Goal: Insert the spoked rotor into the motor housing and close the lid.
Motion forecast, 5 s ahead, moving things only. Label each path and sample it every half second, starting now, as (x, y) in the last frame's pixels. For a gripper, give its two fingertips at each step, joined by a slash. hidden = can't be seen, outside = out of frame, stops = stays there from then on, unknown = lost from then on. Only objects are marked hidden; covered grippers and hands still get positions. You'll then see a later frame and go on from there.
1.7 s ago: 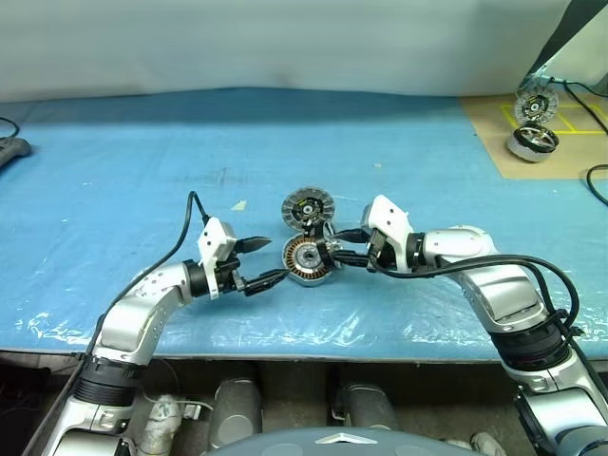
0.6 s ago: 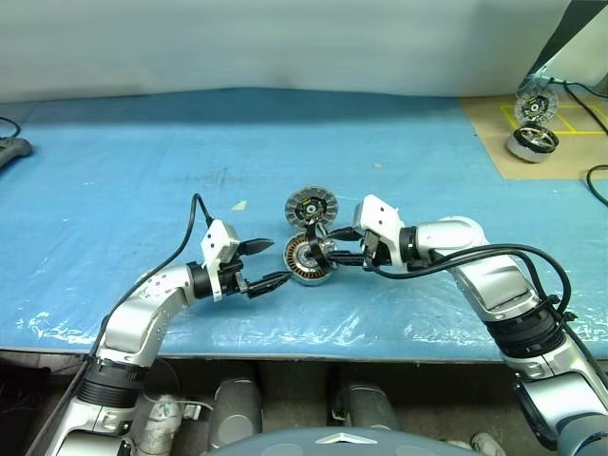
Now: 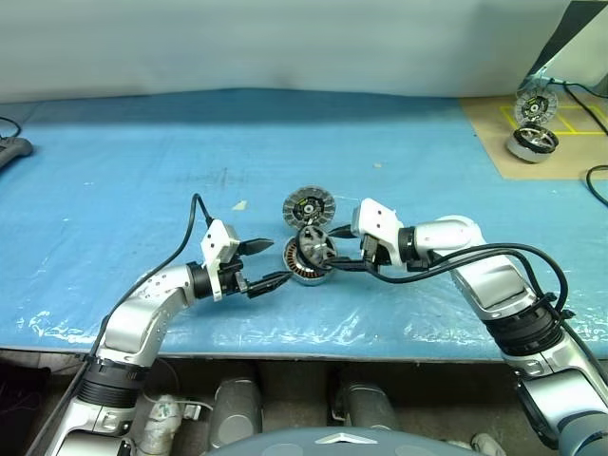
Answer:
round motor housing: (309, 259) (309, 259) (309, 259) (310, 259) (316, 259) (321, 260) (323, 261) (323, 261) (322, 261) (322, 261) (319, 258)
round motor lid: (309, 209) (309, 209) (309, 209) (312, 209) (320, 209) (327, 215) (331, 237) (329, 256) (327, 255) (326, 254) (322, 252)
left gripper: (275, 242)/(293, 274) (265, 230)/(285, 258) (256, 217)/(277, 243) (255, 197)/(274, 216) (295, 171)/(306, 180) (326, 175)/(331, 178) (337, 225)/(341, 231) (336, 246)/(339, 252) (312, 239)/(315, 244) (285, 245)/(288, 248) (286, 242)/(288, 246)
right gripper: (327, 234)/(322, 261) (321, 237)/(317, 258) (315, 240)/(311, 255) (317, 242)/(314, 253) (346, 248)/(343, 254) (365, 251)/(362, 254) (378, 246)/(375, 249) (381, 235)/(377, 238) (350, 227)/(341, 245) (331, 226)/(316, 263) (325, 228)/(312, 262)

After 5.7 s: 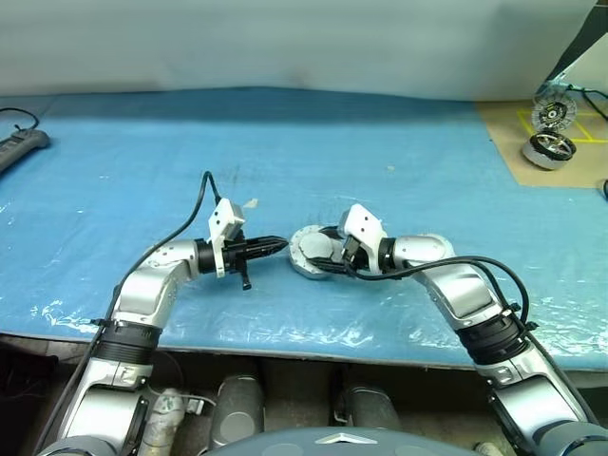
left gripper: (287, 239)/(289, 243) (286, 237)/(288, 241) (293, 237)/(295, 240) (293, 243)/(295, 247) (296, 246)/(298, 250) (298, 248)/(300, 252) (301, 246)/(302, 249) (297, 245)/(299, 248) (292, 246)/(294, 249) (290, 253)/(292, 257) (279, 260)/(281, 265)
right gripper: (318, 231)/(307, 260) (315, 232)/(304, 262) (314, 235)/(304, 266) (316, 236)/(305, 267) (318, 237)/(307, 268) (321, 231)/(305, 262) (354, 237)/(333, 253) (369, 262)/(348, 275) (371, 269)/(351, 286) (377, 237)/(354, 260) (331, 222)/(313, 253)

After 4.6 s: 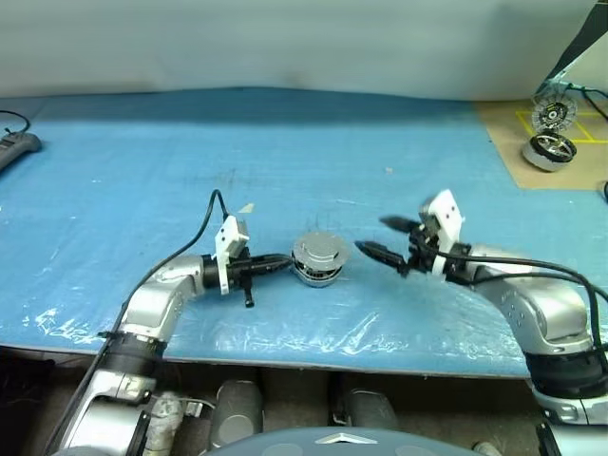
round motor housing: (318, 261) (317, 259) (316, 259) (314, 258) (315, 258) (317, 258) (325, 256) stops
left gripper: (291, 256)/(293, 261) (278, 258)/(280, 263) (277, 250)/(280, 254) (283, 242)/(286, 246) (292, 247)/(294, 251) (302, 255)/(304, 258) (308, 249)/(310, 253) (311, 242)/(313, 245) (308, 241)/(310, 243) (305, 239)/(306, 242) (302, 238)/(304, 242)
right gripper: (379, 219)/(354, 243) (328, 225)/(311, 255) (318, 234)/(305, 262) (315, 234)/(304, 262) (315, 234)/(304, 262) (317, 235)/(306, 263) (325, 234)/(308, 264) (343, 200)/(321, 219) (340, 228)/(326, 234) (337, 255)/(331, 248) (340, 260)/(338, 251)

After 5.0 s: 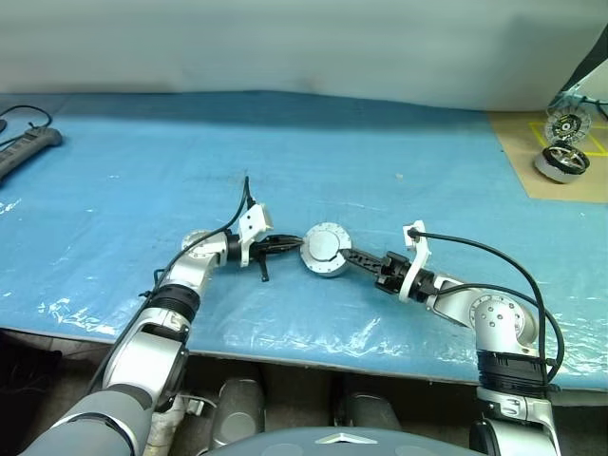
round motor housing: (326, 252) (320, 247) (327, 186) (321, 174) (311, 182) (309, 186) (309, 186) (270, 181) (250, 189) (247, 192) (246, 194)
round motor lid: (326, 246) (320, 240) (328, 179) (322, 165) (311, 175) (309, 179) (309, 180) (270, 176) (250, 185) (247, 187) (246, 188)
left gripper: (302, 238)/(304, 242) (292, 204)/(294, 208) (270, 186)/(268, 191) (287, 177)/(285, 185) (314, 169)/(307, 186) (323, 166)/(315, 184) (321, 166)/(314, 182) (280, 161)/(276, 178) (254, 170)/(251, 184) (231, 159)/(228, 171) (211, 169)/(238, 172)
right gripper: (340, 260)/(338, 251) (337, 254)/(334, 245) (342, 199)/(343, 186) (340, 187)/(339, 173) (332, 194)/(329, 181) (331, 197)/(327, 183) (331, 197)/(327, 183) (338, 195)/(332, 182) (344, 197)/(339, 186) (339, 207)/(334, 196) (371, 203)/(348, 207)

